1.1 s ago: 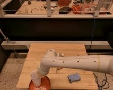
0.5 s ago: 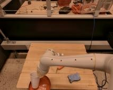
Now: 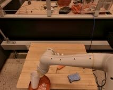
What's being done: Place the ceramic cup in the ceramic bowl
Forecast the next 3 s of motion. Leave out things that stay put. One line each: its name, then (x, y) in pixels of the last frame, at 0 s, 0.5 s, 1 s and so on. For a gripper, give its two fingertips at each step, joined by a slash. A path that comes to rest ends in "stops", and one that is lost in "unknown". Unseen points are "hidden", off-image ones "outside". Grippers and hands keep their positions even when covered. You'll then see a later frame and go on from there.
white cup: (35, 80) (35, 80) (35, 79) (36, 78) (36, 78) (38, 80) (39, 82)
robot's right gripper: (40, 76)/(38, 75) (40, 76)/(38, 74) (41, 75)/(39, 73) (42, 75)/(38, 71) (44, 76)/(37, 69) (44, 75)/(37, 69) (46, 76)/(36, 67)

